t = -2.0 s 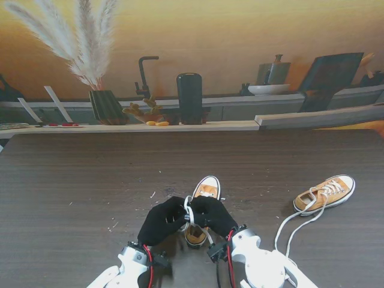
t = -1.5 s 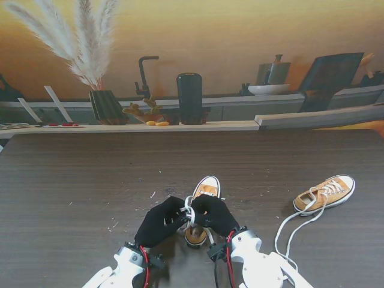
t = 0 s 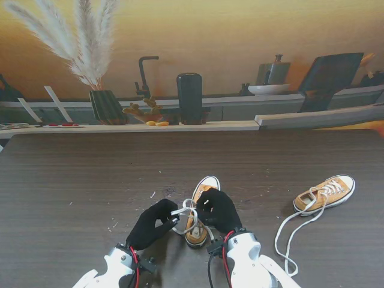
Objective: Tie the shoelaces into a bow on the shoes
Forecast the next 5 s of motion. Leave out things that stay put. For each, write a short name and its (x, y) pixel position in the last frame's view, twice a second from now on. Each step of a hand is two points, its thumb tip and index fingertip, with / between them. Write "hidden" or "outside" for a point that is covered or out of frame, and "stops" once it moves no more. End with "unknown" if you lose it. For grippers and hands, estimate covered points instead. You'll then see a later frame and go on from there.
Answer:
left hand: (177, 220)/(178, 212) (172, 220)/(173, 213) (168, 221)/(168, 213) (162, 223)/(162, 215) (158, 223)/(158, 216) (151, 224)/(151, 216) (150, 224)/(149, 216) (146, 223)/(145, 215) (148, 221)/(145, 200) (163, 220)/(159, 190) (184, 227)/(187, 194)
right hand: (197, 212)/(197, 206) (202, 210)/(203, 205) (207, 209)/(210, 204) (212, 209)/(216, 204) (220, 210)/(224, 206) (227, 212)/(230, 207) (231, 213)/(234, 209) (232, 213)/(236, 209) (230, 212)/(235, 206) (226, 211)/(231, 203) (228, 214)/(232, 207)

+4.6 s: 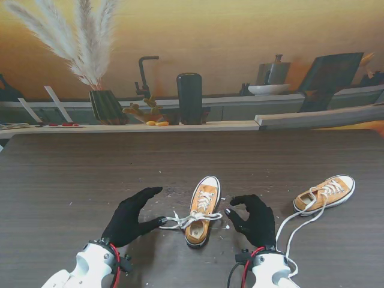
orange sneaker with white laces: (202, 212) (202, 212) (202, 212) (202, 212) (202, 212) (203, 211) (205, 210) (205, 207) (197, 184) (191, 161) (186, 158)
left hand: (166, 220)/(163, 188) (189, 229)/(193, 196) (192, 225)/(200, 196) (195, 225)/(204, 198) (198, 226)/(209, 201) (202, 223)/(214, 201) (204, 219)/(217, 196) (203, 216)/(215, 193) (197, 192)/(207, 170) (193, 168)/(201, 146) (188, 164)/(196, 144)
right hand: (226, 211)/(230, 203) (229, 215)/(233, 208) (230, 216)/(233, 210) (231, 217)/(234, 211) (232, 217)/(234, 211) (234, 218)/(235, 212) (237, 218)/(238, 212) (238, 219)/(239, 214) (236, 220)/(237, 214) (236, 218)/(236, 212) (232, 218)/(233, 213)

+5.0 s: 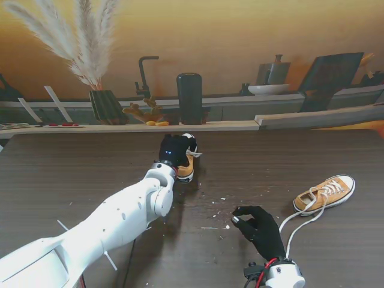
orange sneaker with white laces: (186, 158) (182, 164) (184, 167) stops
left hand: (188, 164)/(196, 144) (184, 168)/(193, 150) (190, 175)/(195, 155) (195, 177)/(195, 156) (199, 175)/(195, 152) (191, 180)/(188, 152) (160, 227)/(157, 194) (147, 233)/(143, 206) (143, 234)/(139, 209) (142, 234)/(138, 210) (145, 233)/(142, 210)
right hand: (232, 218)/(233, 213) (230, 218)/(231, 214) (230, 219)/(231, 214) (231, 220)/(231, 215) (231, 221)/(231, 216) (230, 223)/(232, 216) (232, 222)/(235, 215) (235, 219)/(241, 209) (256, 207)/(266, 194) (289, 196)/(300, 180) (311, 198)/(317, 178)

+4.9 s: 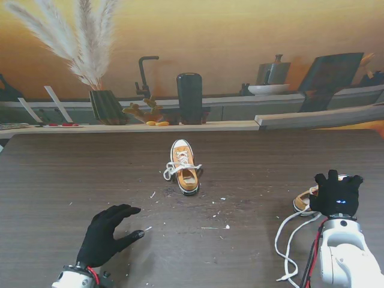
orange sneaker with white laces: (325, 195) (325, 195) (325, 195) (325, 195) (325, 196) (324, 199) (305, 199) (266, 203) (237, 205) (225, 208) (224, 210)
right hand: (310, 197)/(316, 178) (316, 199)/(320, 177) (311, 200)/(315, 178) (310, 200)/(315, 176) (311, 199)/(315, 178) (312, 200)/(312, 180) (299, 201)/(294, 182) (264, 210)/(254, 190) (234, 213)/(223, 194) (220, 219)/(209, 198) (219, 224)/(209, 203)

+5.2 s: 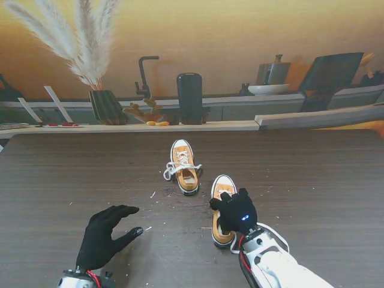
right hand: (220, 226)/(211, 204) (212, 221)/(211, 206) (209, 221)/(210, 207) (204, 224)/(208, 208) (204, 225)/(211, 208) (221, 222)/(229, 205) (234, 227)/(239, 210) (228, 235)/(231, 215) (226, 231)/(229, 214) (229, 226)/(229, 217) (227, 220)/(230, 213)

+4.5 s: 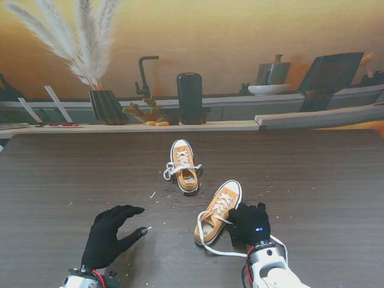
left hand: (147, 230)/(145, 209) (147, 230)/(145, 210) (148, 230)/(146, 210) (148, 230)/(146, 210) (152, 229)/(149, 211) (177, 232)/(166, 218) (197, 229)/(184, 218) (213, 227)/(199, 217) (217, 229)/(207, 217) (219, 226)/(214, 214) (218, 223)/(216, 213)
right hand: (229, 226)/(229, 217) (227, 220)/(230, 212) (226, 213)/(231, 208) (226, 209)/(231, 206) (231, 206)/(236, 203) (230, 211)/(235, 207) (233, 213)/(237, 210) (236, 214)/(239, 211) (236, 215)/(240, 212) (237, 216)/(241, 213) (239, 217)/(242, 214)

